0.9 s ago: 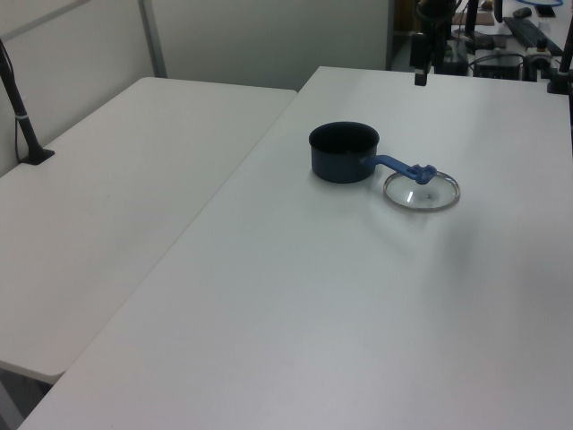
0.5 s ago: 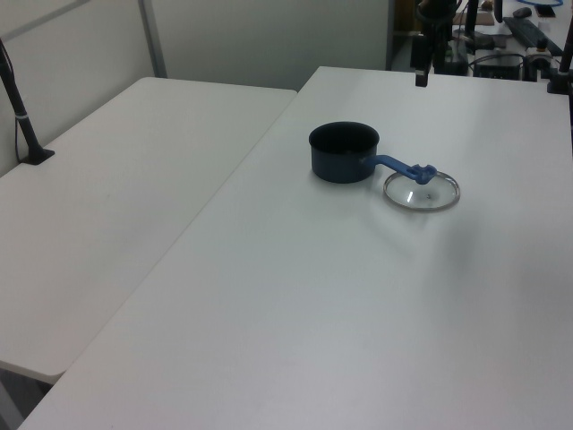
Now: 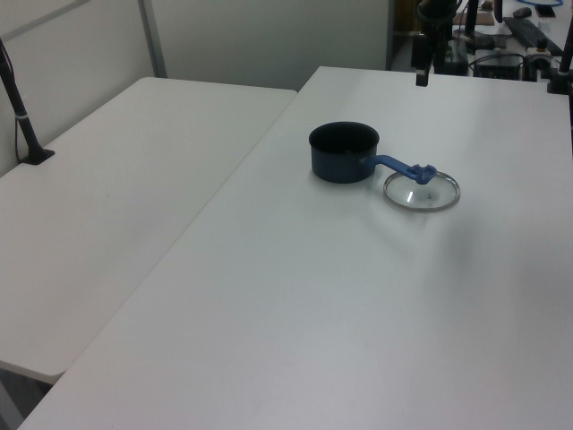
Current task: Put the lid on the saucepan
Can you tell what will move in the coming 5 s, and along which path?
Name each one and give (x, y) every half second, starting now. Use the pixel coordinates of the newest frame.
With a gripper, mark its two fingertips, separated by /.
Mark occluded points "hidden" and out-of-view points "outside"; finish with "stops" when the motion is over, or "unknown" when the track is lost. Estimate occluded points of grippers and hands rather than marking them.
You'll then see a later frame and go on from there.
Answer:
glass lid with blue knob: (422, 189) (422, 189) (422, 189) (422, 189) (422, 189) (421, 188) (421, 186) (428, 169) (415, 125) (373, 117) (349, 127)
gripper: (437, 68)/(422, 86) (446, 68)/(444, 86) (446, 137)/(452, 157) (441, 157)/(446, 177) (429, 169)/(427, 188) (422, 168)/(421, 185) (420, 171)/(418, 184) (432, 158)/(430, 170) (420, 101)/(415, 112) (380, 93)/(369, 102) (352, 119)/(338, 126)

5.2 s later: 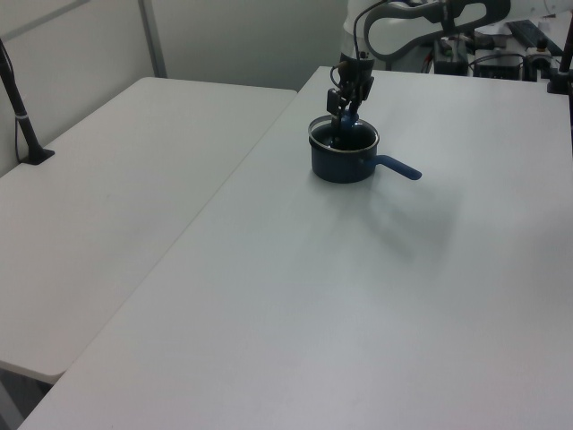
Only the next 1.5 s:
gripper: (350, 119)/(336, 127) (352, 124)/(334, 134) (356, 108)/(334, 120) (388, 85)/(368, 101)

